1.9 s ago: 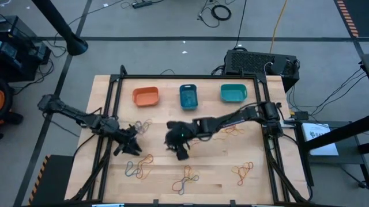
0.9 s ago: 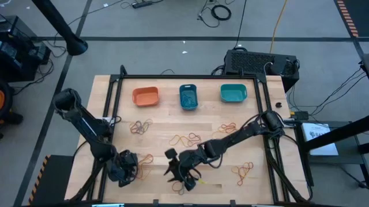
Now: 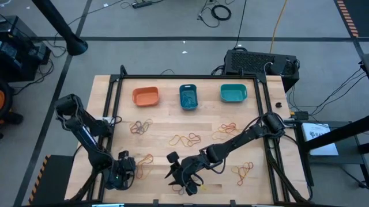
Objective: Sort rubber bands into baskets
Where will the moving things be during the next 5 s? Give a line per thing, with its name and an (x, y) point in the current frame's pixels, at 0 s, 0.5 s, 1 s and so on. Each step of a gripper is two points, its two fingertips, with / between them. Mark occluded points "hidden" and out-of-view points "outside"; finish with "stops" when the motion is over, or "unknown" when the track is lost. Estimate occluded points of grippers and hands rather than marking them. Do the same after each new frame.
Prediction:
blue rubber band: hidden hidden hidden hidden (154, 171) (156, 166) (162, 149) (176, 115) (184, 103) (188, 100) (188, 100)
robot's left gripper: (133, 170)/(133, 176) (134, 172)/(134, 173) (141, 175)/(141, 175) (148, 174)/(148, 174) (153, 172)/(153, 173) (155, 169)/(154, 169) (159, 144)/(160, 151) (147, 124)/(149, 130) (143, 119)/(145, 125) (145, 117)/(147, 123) (145, 121)/(147, 128)
robot's right gripper: (168, 184)/(165, 178) (168, 184)/(165, 178) (158, 179)/(155, 174) (154, 176)/(152, 170) (155, 172)/(152, 167) (157, 161)/(157, 160) (162, 146)/(162, 146) (175, 98)/(175, 98) (189, 84)/(189, 84) (193, 84)/(193, 84) (191, 94)/(191, 94)

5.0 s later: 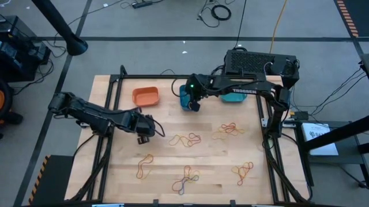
blue rubber band: hidden hidden hidden hidden hidden hidden (141, 126) (141, 126) (141, 126) (148, 120) (155, 116)
red rubber band: hidden hidden hidden hidden (137, 128) (137, 128) (137, 128) (137, 128) (137, 128) (142, 125) (146, 125)
robot's left gripper: (145, 121)/(147, 128) (144, 120)/(146, 126) (142, 122)/(144, 128) (141, 124)/(143, 131) (141, 123)/(143, 129) (144, 119)/(147, 124) (143, 119)/(146, 124) (142, 120)/(145, 125) (147, 120)/(147, 121) (157, 112)/(157, 112) (162, 106)/(162, 106)
robot's right gripper: (191, 94)/(191, 94) (191, 98)/(191, 98) (189, 94)/(189, 91) (191, 97)/(193, 90) (190, 117)/(190, 110) (190, 145)/(187, 137) (189, 153)/(186, 145) stops

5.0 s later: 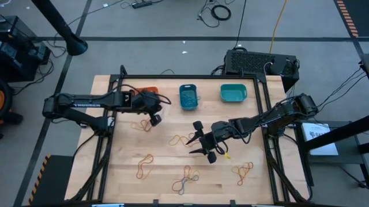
blue rubber band: (155, 116) (175, 102) (187, 96) (189, 97) stops
robot's left gripper: (162, 106)/(162, 106) (180, 94)/(180, 94) (191, 79)/(191, 79) (187, 88)/(187, 89) (187, 91)/(188, 93) (182, 88)/(183, 91) (166, 123)/(166, 127) (174, 167)/(172, 172) (188, 173)/(187, 178) (186, 173)/(186, 178) (185, 174)/(185, 179)
robot's right gripper: (189, 152)/(186, 145) (192, 137)/(192, 130) (199, 140)/(200, 133) (200, 144)/(201, 137) (200, 144)/(200, 137) (200, 144)/(201, 137) (199, 150)/(200, 143) (200, 167)/(198, 159) (199, 166)/(198, 159) (203, 172)/(202, 164) (203, 172)/(202, 164)

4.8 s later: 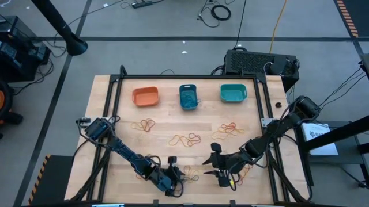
blue rubber band: (187, 183) (187, 183) (187, 182) (183, 178) (180, 151) (181, 100) (185, 92) (187, 96) stops
robot's left gripper: (185, 175)/(185, 179) (185, 174)/(185, 179) (185, 177)/(185, 177) (182, 172)/(182, 172) (179, 144)/(179, 144) (179, 90)/(179, 90) (184, 81)/(184, 81) (185, 87)/(185, 88) (178, 91)/(180, 94) (176, 133)/(175, 137) (181, 135)/(181, 139)
robot's right gripper: (204, 173)/(203, 165) (203, 172)/(202, 164) (203, 172)/(202, 164) (203, 172)/(202, 164) (203, 172)/(202, 164) (202, 170)/(201, 162) (203, 168)/(201, 160) stops

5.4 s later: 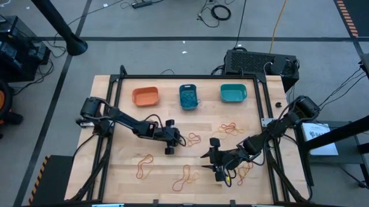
orange rubber band: (180, 141) (180, 140) (175, 132) (160, 114) (148, 100) (146, 98) hidden hidden hidden hidden hidden
robot's left gripper: (181, 136)/(181, 140) (181, 138)/(181, 138) (176, 129)/(176, 129) (158, 106)/(158, 106) (146, 91)/(146, 91) (146, 89)/(146, 89) (151, 85)/(151, 85) (151, 84)/(151, 84) (146, 78)/(146, 78) (149, 89)/(149, 89) (147, 93)/(147, 93)

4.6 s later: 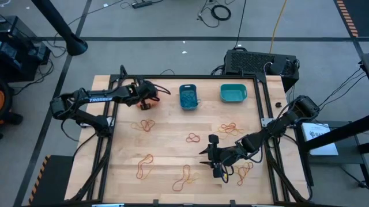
yellow rubber band: (145, 166) (145, 166) (145, 166) (145, 166) (145, 166) (145, 166) (145, 166) (145, 166) (144, 160) (144, 138) (144, 115)
robot's left gripper: (147, 90)/(147, 90) (147, 93)/(147, 93) (146, 90)/(148, 95) (147, 117)/(148, 122) (148, 145)/(147, 151) (152, 150)/(151, 156) (150, 150)/(149, 155) (151, 151)/(151, 151) (149, 144)/(149, 144) (144, 133)/(144, 133) (146, 110)/(146, 110)

